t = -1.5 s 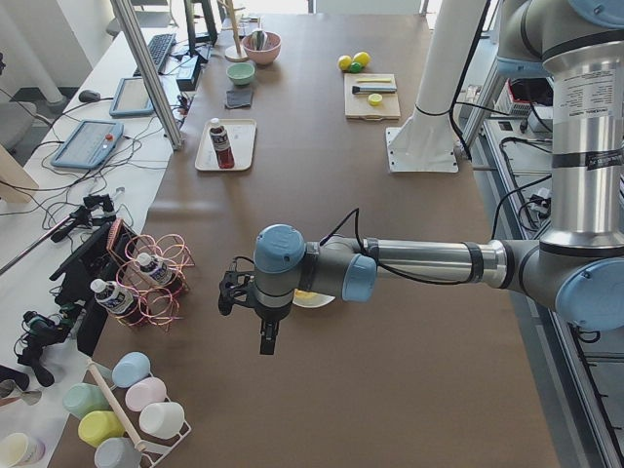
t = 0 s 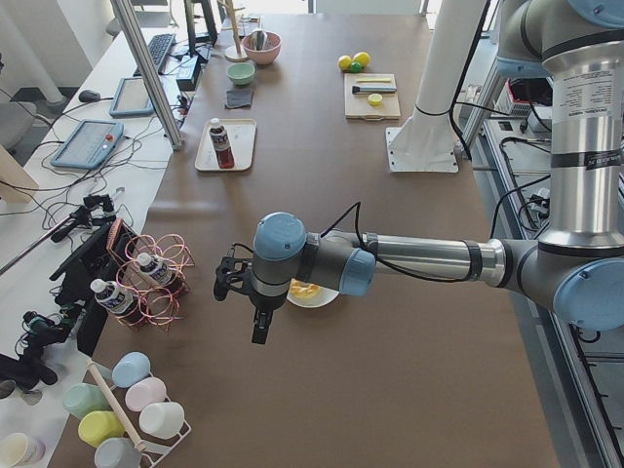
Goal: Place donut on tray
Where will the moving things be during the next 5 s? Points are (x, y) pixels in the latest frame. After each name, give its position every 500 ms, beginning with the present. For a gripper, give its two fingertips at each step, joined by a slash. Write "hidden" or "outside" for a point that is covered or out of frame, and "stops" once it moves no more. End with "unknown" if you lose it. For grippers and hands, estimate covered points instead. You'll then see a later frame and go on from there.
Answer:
white round plate: (311, 285) (311, 285) (311, 285) (311, 285) (311, 285) (311, 283) (311, 281) (311, 279) (313, 277) (314, 274) (315, 269)
robot's left gripper: (259, 339)/(266, 304) (257, 333)/(264, 298) (264, 341)/(270, 305) (274, 350)/(278, 314) (274, 337)/(278, 302) (283, 308)/(289, 277) (293, 315)/(300, 286) (299, 321)/(306, 293) (300, 324)/(308, 297) (303, 318)/(307, 302) (304, 307)/(305, 303)
robot's right gripper: (303, 1)/outside (301, 1)/outside (301, 1)/outside (302, 1)/outside (302, 1)/outside (300, 4)/outside (302, 15)/(302, 8) (299, 17)/(299, 9) stops

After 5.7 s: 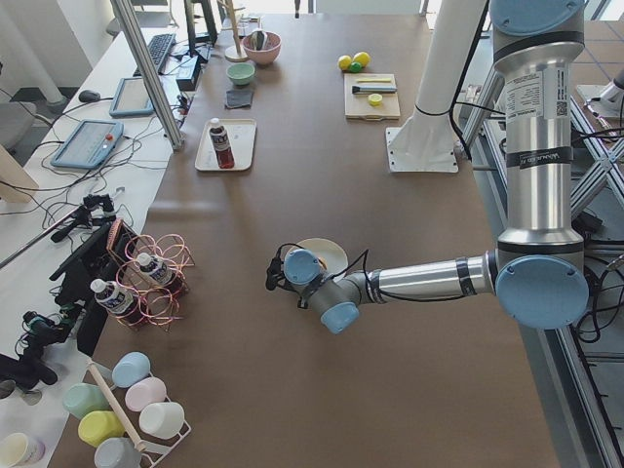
white round plate: (317, 262) (307, 219) (296, 175) (287, 133) (295, 118) (299, 110) (302, 102) stops
golden twisted donut: (312, 265) hidden hidden hidden (290, 122) (295, 112) (300, 103) stops
robot's left gripper: (300, 275)/(300, 274) (277, 230)/(277, 229) (271, 191)/(271, 190) (282, 163)/(282, 162) (299, 136)/(299, 136) (309, 120)/(308, 119) (310, 118)/(310, 117) stops
robot's right gripper: (292, 16)/(291, 9) (280, 24)/(279, 19) (278, 42)/(278, 38) (283, 65)/(285, 61) (289, 75)/(290, 70) (293, 79)/(293, 74) (295, 82)/(295, 77) (297, 85)/(296, 82) stops

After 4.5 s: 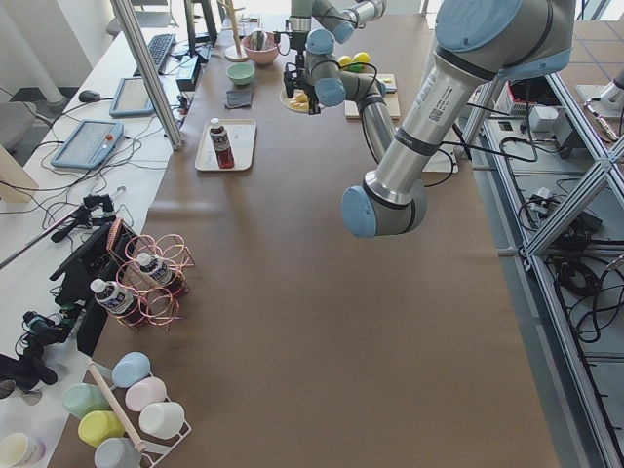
white round plate: (303, 99) (301, 101) (300, 102) (299, 102) (299, 102) (295, 104) (275, 106) (250, 107) (232, 118) (228, 124) (230, 129)
golden twisted donut: (302, 99) (300, 101) (298, 102) (296, 103) (295, 103) (289, 107) (269, 110) (244, 111) (228, 122) (225, 128) (227, 132)
robot's left gripper: (311, 114)/(311, 114) (311, 115)/(311, 114) (311, 118)/(309, 110) (312, 123)/(307, 103) (307, 124)/(302, 103) (299, 120)/(293, 98) (290, 118)/(284, 95) (292, 127)/(288, 103) (289, 146)/(286, 123) (280, 197)/(282, 175) (267, 242)/(273, 219)
robot's right gripper: (298, 87)/(298, 85) (297, 87)/(297, 87) (297, 88)/(297, 87) (297, 87)/(297, 87) (296, 87)/(296, 87) (294, 89)/(294, 89) (276, 90)/(276, 90) (246, 95)/(246, 95) (230, 105)/(231, 104) (229, 108)/(229, 107) (233, 114)/(233, 114)

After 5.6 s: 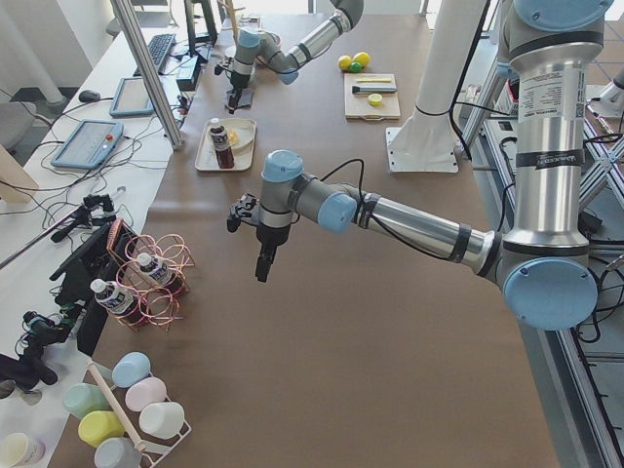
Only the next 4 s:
robot's left gripper: (262, 278)/(271, 253) (258, 296)/(268, 270) (260, 315)/(269, 287) (273, 343)/(278, 309) (279, 352)/(283, 316) (288, 362)/(290, 326) (284, 360)/(291, 324) (279, 354)/(287, 319) (277, 353)/(286, 318)
robot's right gripper: (231, 114)/(233, 110) (243, 84)/(248, 73) (286, 49)/(286, 36) (303, 23)/(305, 10) (305, 10)/outside stops

